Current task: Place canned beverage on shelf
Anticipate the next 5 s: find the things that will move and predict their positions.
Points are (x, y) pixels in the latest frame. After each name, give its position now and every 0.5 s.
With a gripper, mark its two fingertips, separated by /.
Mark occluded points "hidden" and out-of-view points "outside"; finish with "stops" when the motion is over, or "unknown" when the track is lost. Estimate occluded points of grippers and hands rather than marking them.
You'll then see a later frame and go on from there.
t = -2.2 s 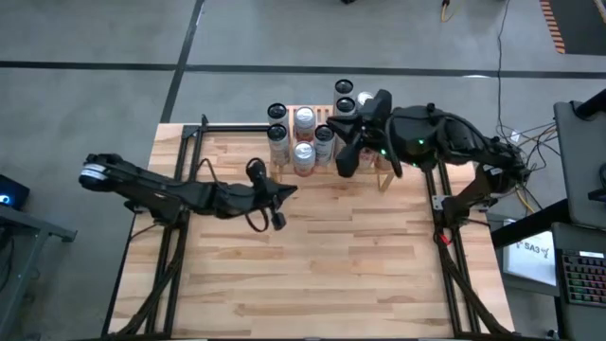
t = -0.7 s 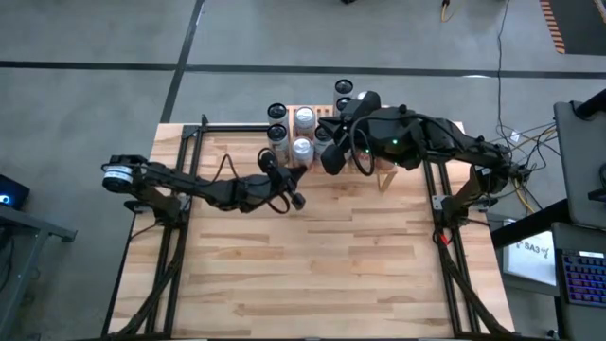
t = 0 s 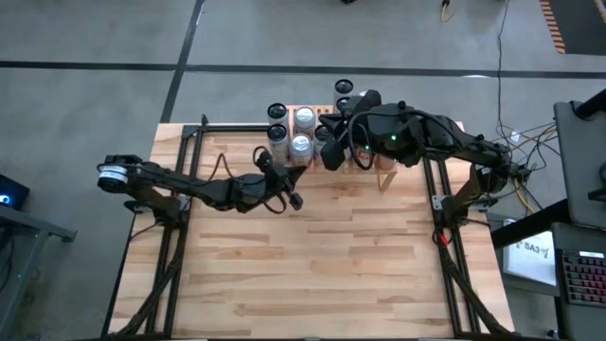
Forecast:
robot's left gripper: (306, 167)/(306, 167) (283, 164)/(283, 164) (255, 134)/(255, 134) (277, 108)/(277, 108) (295, 103)/(295, 103) (306, 105)/(306, 105) (295, 107)/(295, 107) (267, 78)/(267, 78) (250, 93)/(250, 93) (242, 97)/(242, 97) (268, 95)/(268, 95)
robot's right gripper: (320, 118)/(321, 118) (315, 101)/(315, 101) (313, 90)/(313, 90) (339, 75)/(339, 75) (352, 67)/(352, 67) (357, 61)/(357, 61) (346, 58)/(346, 58) (306, 84)/(306, 84) (305, 104)/(305, 104) (304, 109)/(304, 109) (311, 93)/(311, 93)

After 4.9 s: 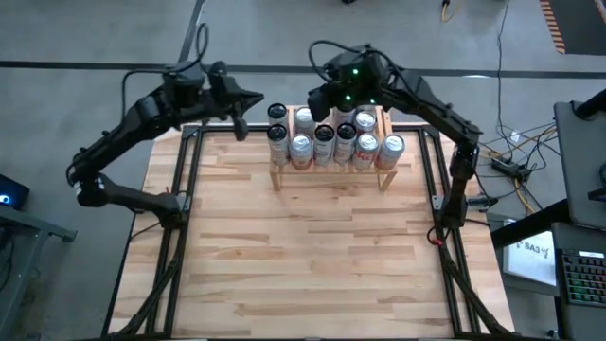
robot's left gripper: (262, 97)/(262, 97) (285, 96)/(285, 96) (294, 98)/(294, 98) (298, 103)/(298, 103) (302, 106)/(302, 106) (300, 109)/(300, 109) (302, 112)/(302, 112) (302, 114)/(302, 114) (302, 116)/(302, 116) (303, 116)/(303, 116) (302, 97)/(302, 97)
robot's right gripper: (310, 94)/(310, 94) (314, 94)/(314, 94) (327, 89)/(327, 89) (351, 75)/(351, 75) (357, 78)/(357, 78) (358, 80)/(358, 80) (358, 80)/(358, 80) (357, 80)/(358, 80) (357, 80)/(358, 80) (357, 80)/(358, 80) (338, 81)/(338, 81)

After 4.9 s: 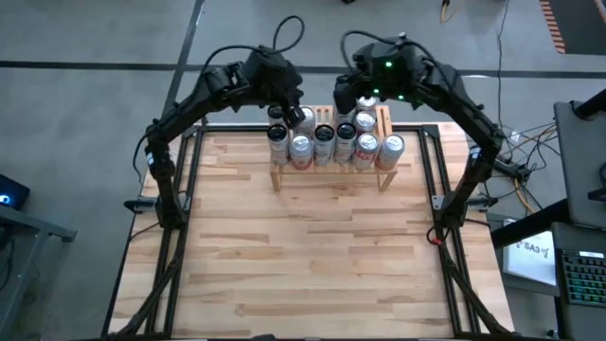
robot's left gripper: (301, 96)/(301, 96) (303, 92)/(303, 92) (300, 104)/(300, 104) (306, 109)/(306, 109) (305, 117)/(305, 117) (301, 120)/(301, 120) (303, 124)/(303, 124) (303, 122)/(303, 122) (296, 107)/(296, 107) (271, 97)/(271, 97) (269, 114)/(269, 114)
robot's right gripper: (340, 79)/(340, 78) (341, 81)/(341, 81) (341, 82)/(341, 81) (342, 81)/(342, 81) (342, 82)/(342, 81) (342, 82)/(342, 81) (342, 82)/(342, 81) (342, 82)/(342, 81) (337, 74)/(337, 74) (303, 83)/(303, 83) (296, 96)/(296, 96)

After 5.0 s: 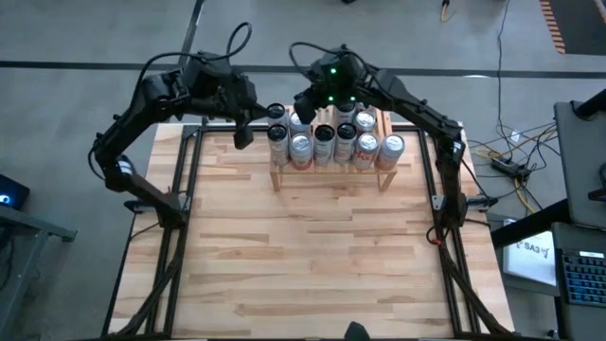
robot's right gripper: (296, 96)/(296, 96) (305, 109)/(305, 109) (306, 112)/(306, 112) (306, 113)/(306, 113) (306, 111)/(306, 111) (310, 103)/(310, 103) (339, 89)/(339, 89) (342, 112)/(342, 112) (318, 120)/(318, 120) (320, 129)/(320, 129) (321, 130)/(321, 130)

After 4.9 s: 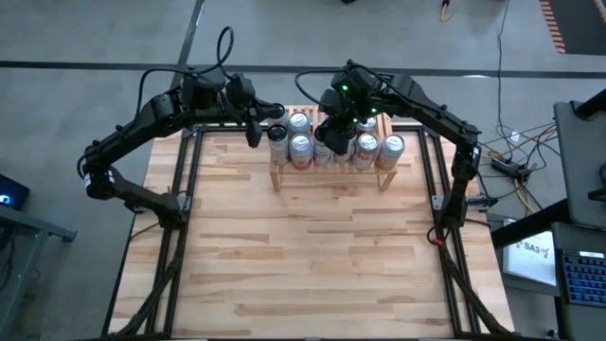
robot's left gripper: (279, 110)/(279, 110) (279, 110)/(279, 110) (279, 109)/(279, 109) (280, 108)/(280, 108) (278, 104)/(278, 104) (258, 121)/(258, 121) (244, 135)/(244, 135) (224, 123)/(224, 123) (228, 124)/(228, 124) (232, 159)/(232, 159) (225, 171)/(225, 171)
robot's right gripper: (320, 130)/(320, 130) (322, 131)/(322, 131) (330, 123)/(330, 123) (343, 127)/(343, 127) (349, 104)/(350, 104) (365, 90)/(365, 90) (366, 112)/(366, 112) (372, 129)/(372, 129) (373, 157)/(373, 157) (399, 178)/(399, 178) (414, 190)/(414, 190)

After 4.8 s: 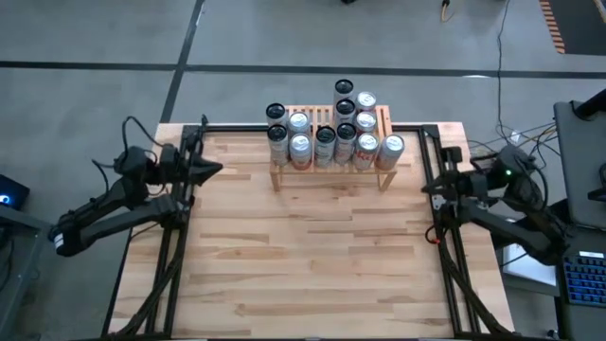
robot's left gripper: (225, 167)/(225, 167) (228, 177)/(228, 177) (234, 183)/(234, 183) (239, 186)/(239, 186) (242, 190)/(242, 190) stops
robot's right gripper: (410, 187)/(410, 187) (408, 185)/(408, 185) (396, 188)/(396, 188) (383, 198)/(383, 198) (379, 191)/(379, 191) (379, 190)/(379, 190) (383, 185)/(383, 185) (382, 194)/(382, 194) (380, 196)/(380, 196) stops

